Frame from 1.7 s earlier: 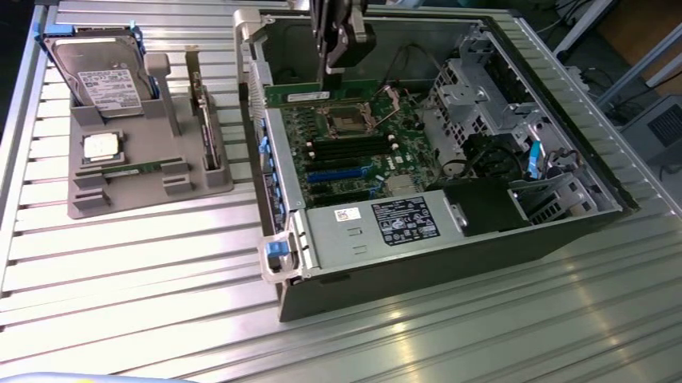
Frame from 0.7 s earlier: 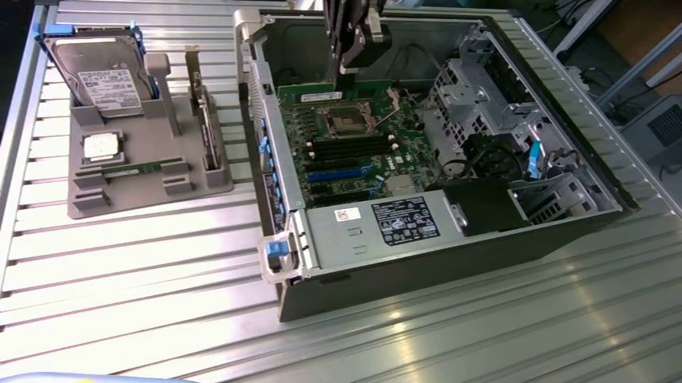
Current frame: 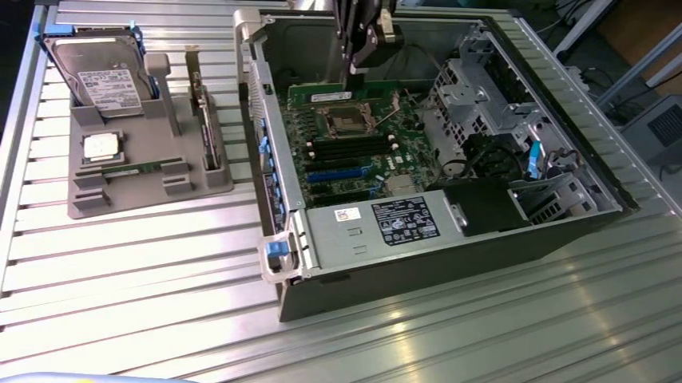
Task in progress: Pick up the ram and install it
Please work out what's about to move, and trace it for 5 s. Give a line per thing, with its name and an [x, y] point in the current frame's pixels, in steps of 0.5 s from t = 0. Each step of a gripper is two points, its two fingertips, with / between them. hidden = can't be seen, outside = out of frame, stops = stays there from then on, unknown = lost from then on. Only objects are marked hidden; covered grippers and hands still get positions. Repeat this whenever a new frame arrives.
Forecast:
green RAM stick: [343, 93] [350, 93] [355, 93] [361, 93] [368, 93] [376, 89] [384, 83] [392, 78] [404, 76] [417, 76] [429, 76]
black gripper: [354, 88]/[353, 84] [361, 88]/[360, 84] [366, 88]/[365, 84] [372, 88]/[371, 84] [380, 88]/[379, 84] [387, 85]/[386, 81] [395, 80]/[394, 76] [402, 75]/[401, 71] [414, 74]/[413, 70] [427, 74]/[426, 70] [440, 73]/[439, 69]

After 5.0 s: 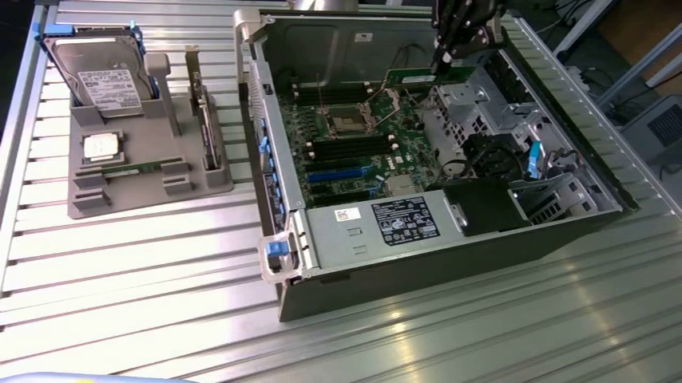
green RAM stick: [429, 76] [428, 76] [427, 77] [425, 79] [424, 82] [423, 85] [422, 87] [420, 90] [419, 92] stops
black gripper: [440, 73]/[439, 69] [439, 74]/[438, 70] [438, 75]/[437, 71] [437, 77]/[436, 72] [435, 79]/[434, 75] [434, 82]/[433, 78] [433, 85]/[431, 81] [431, 88]/[430, 84] [430, 90]/[429, 86] stops

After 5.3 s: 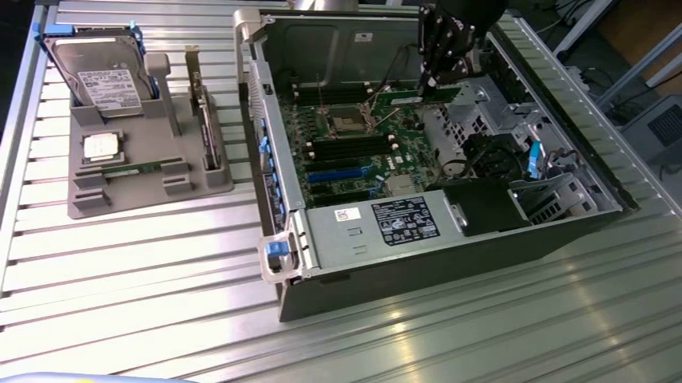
green RAM stick: [416, 97] [415, 99] [414, 100] [413, 102] [412, 103] [411, 104] [411, 106] stops
black gripper: [426, 95]/[425, 90] [426, 96]/[425, 92] [425, 98]/[424, 94] [423, 100]/[422, 95] [423, 101]/[422, 97] [422, 102]/[421, 98] [422, 104]/[421, 99] [421, 105]/[420, 101] stops

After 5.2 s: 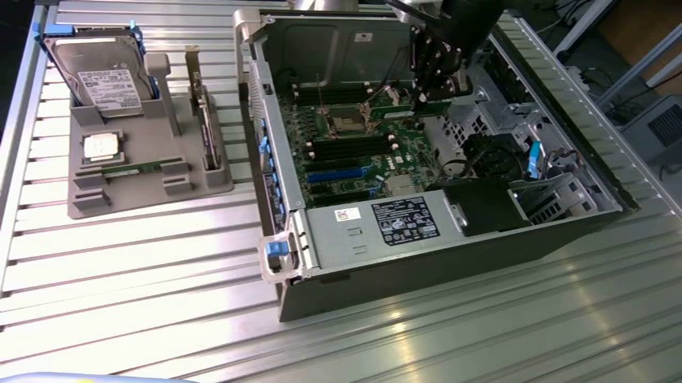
green RAM stick: [408, 111] [407, 112] [407, 114] [406, 115] [405, 116] [405, 117] [404, 118] [404, 119] [402, 120] [398, 121] [391, 123]
black gripper: [419, 110]/[418, 105] [418, 111]/[417, 107] [417, 113]/[416, 108] [417, 114]/[416, 110] [416, 115]/[415, 111] [415, 116]/[414, 112] [414, 117]/[413, 113] [413, 118]/[412, 114] [413, 119]/[412, 115] [408, 120]/[407, 116] [402, 122]/[401, 117]

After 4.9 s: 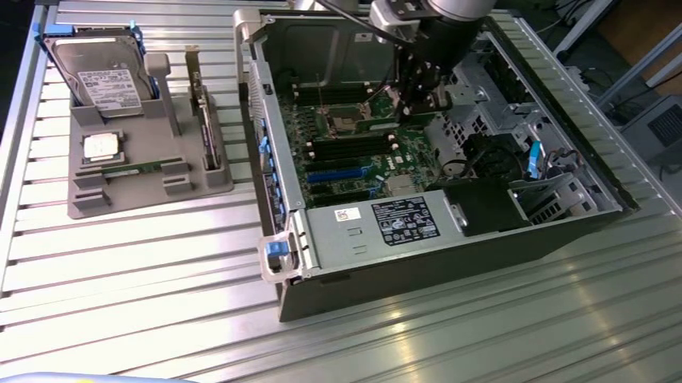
green RAM stick: [392, 122] [388, 124] [384, 125] [380, 127] [376, 129] [372, 130] [369, 131] [366, 132] [363, 133] [361, 134] [358, 136]
black gripper: [403, 121]/[402, 117] [398, 123]/[397, 118] [394, 124]/[393, 120] [390, 126]/[389, 122] [386, 127]/[385, 123] [382, 129]/[381, 125] [378, 130]/[377, 126] [375, 131]/[374, 127] [371, 132]/[370, 128] [369, 133]/[368, 129] [367, 135]/[365, 131]

